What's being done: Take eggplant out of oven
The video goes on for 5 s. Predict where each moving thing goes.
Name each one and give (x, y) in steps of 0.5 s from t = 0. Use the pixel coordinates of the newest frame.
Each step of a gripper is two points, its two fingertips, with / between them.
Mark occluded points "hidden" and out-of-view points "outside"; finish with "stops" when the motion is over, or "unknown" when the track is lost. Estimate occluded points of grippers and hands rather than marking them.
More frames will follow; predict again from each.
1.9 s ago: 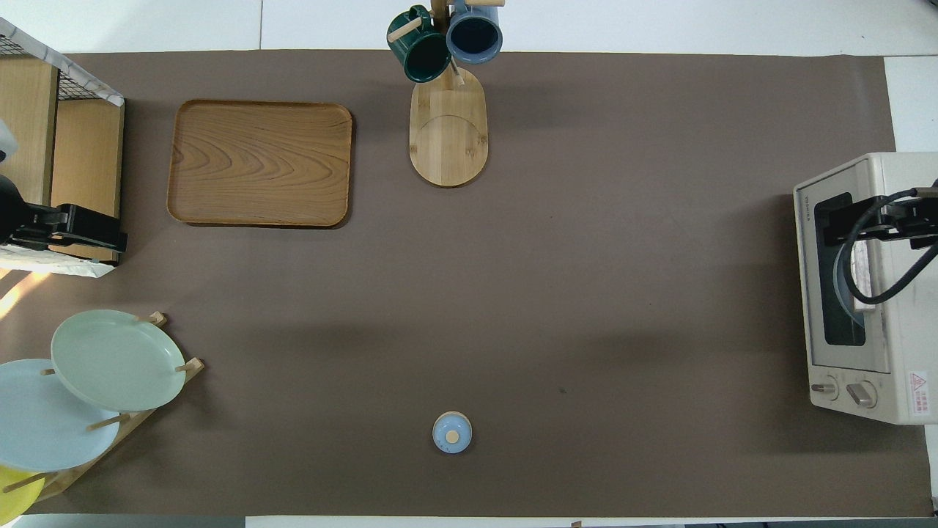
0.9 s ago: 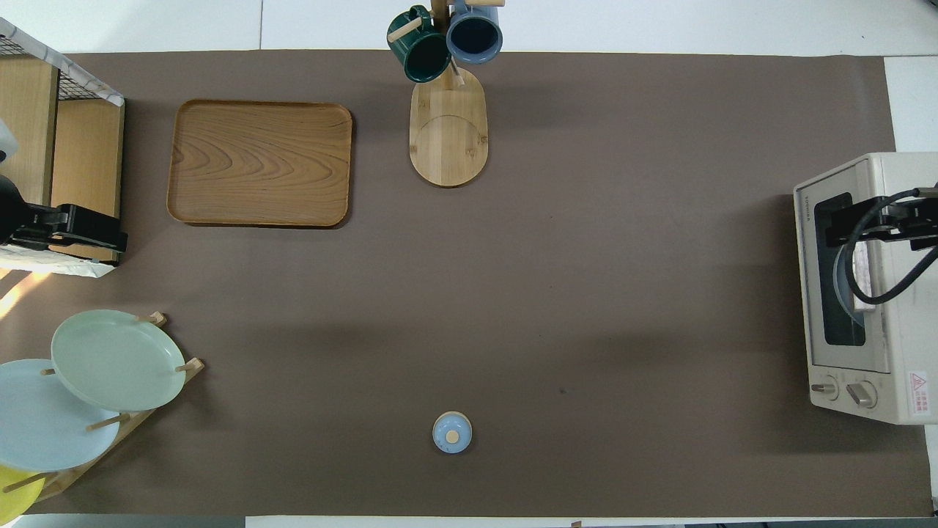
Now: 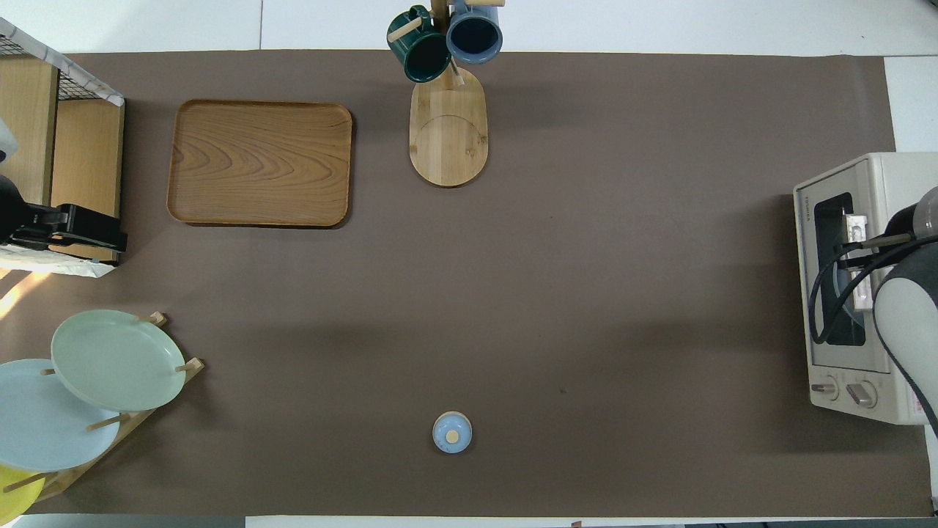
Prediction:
toaster oven door: (841, 267) (841, 267) (837, 267) (824, 268) (779, 273) (766, 276) stops
light blue plate: hidden hidden hidden hidden hidden hidden (847, 274) (834, 273) (820, 271) (813, 271) (811, 269)
robot's right gripper: (854, 264)/(853, 264) (862, 258)/(861, 258) (859, 260)/(858, 260) (781, 253)/(781, 253) (725, 248)/(724, 248) (707, 253)/(706, 253) (695, 262)/(694, 262) (764, 263)/(734, 268) (768, 278)/(741, 285) (770, 279)/(744, 286) (760, 282)/(758, 283)

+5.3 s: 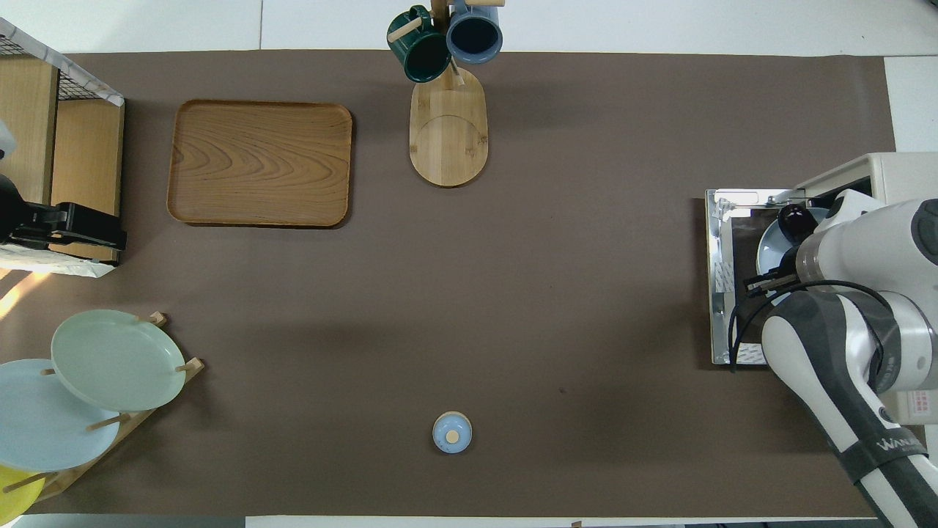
toaster oven door: (761, 276) (761, 276) (761, 276) (761, 276) (761, 276) (761, 276) (761, 276) (761, 276) (764, 275) (810, 270) (839, 267)
light blue plate: (809, 265) (583, 263) (488, 270) (459, 287) stops
dark purple eggplant: (805, 255) (602, 236) (509, 255) (474, 276) (464, 284) (465, 285) (465, 285) (465, 285) (465, 285) (462, 284) (423, 249)
robot's left gripper: (116, 238)/(38, 239) (117, 238)/(40, 239) (116, 232)/(39, 234) (116, 232)/(39, 233) (116, 228)/(38, 230) (184, 219)/(111, 219) (384, 222)/(322, 226) (484, 254)/(431, 257) (484, 266)/(434, 268) (471, 265)/(443, 266) (441, 235)/(418, 238)
robot's right gripper: (739, 269)/(737, 269) (528, 274)/(527, 275) (438, 277)/(437, 277) (403, 295)/(402, 295) (437, 267)/(414, 270) (614, 257)/(614, 257) (681, 272)/(681, 272) (696, 279)/(696, 279) (702, 279)/(702, 279) (789, 253)/(789, 254) (853, 259)/(852, 260)

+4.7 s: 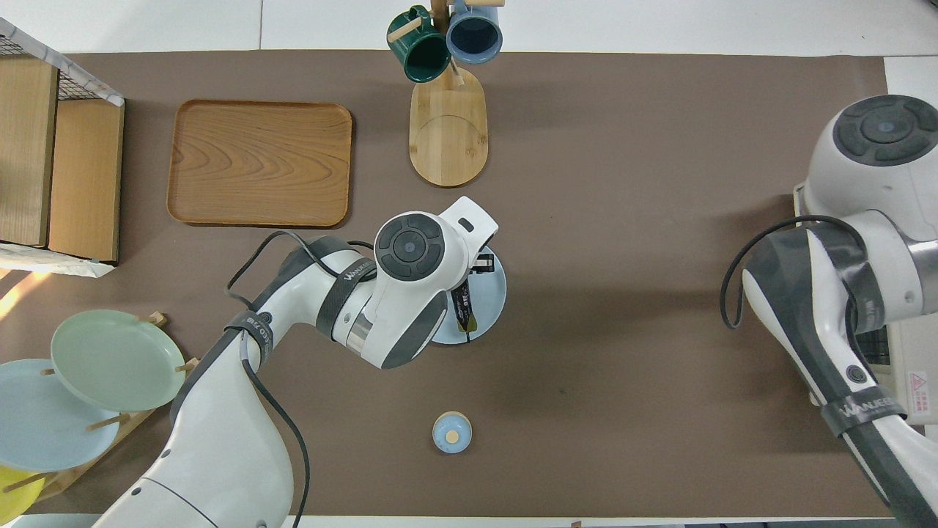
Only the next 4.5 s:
dark purple eggplant: (460, 283) (404, 232) (300, 188) (254, 156) stops
robot's left gripper: (465, 262)/(443, 263) (406, 207)/(382, 212) (269, 155)/(245, 159) (256, 139)/(234, 141) (258, 141)/(236, 143) (241, 131)/(187, 137) (130, 134)/(60, 145) (72, 214)/outside (98, 242)/(17, 254) (88, 242)/(6, 254)
robot's right gripper: (824, 253)/(823, 254) (873, 266)/(873, 266) (883, 262)/(865, 267) (899, 245)/(825, 260) (877, 244)/(802, 258) (888, 246)/(813, 258) (895, 247)/(819, 258) (900, 247)/(824, 257) stops

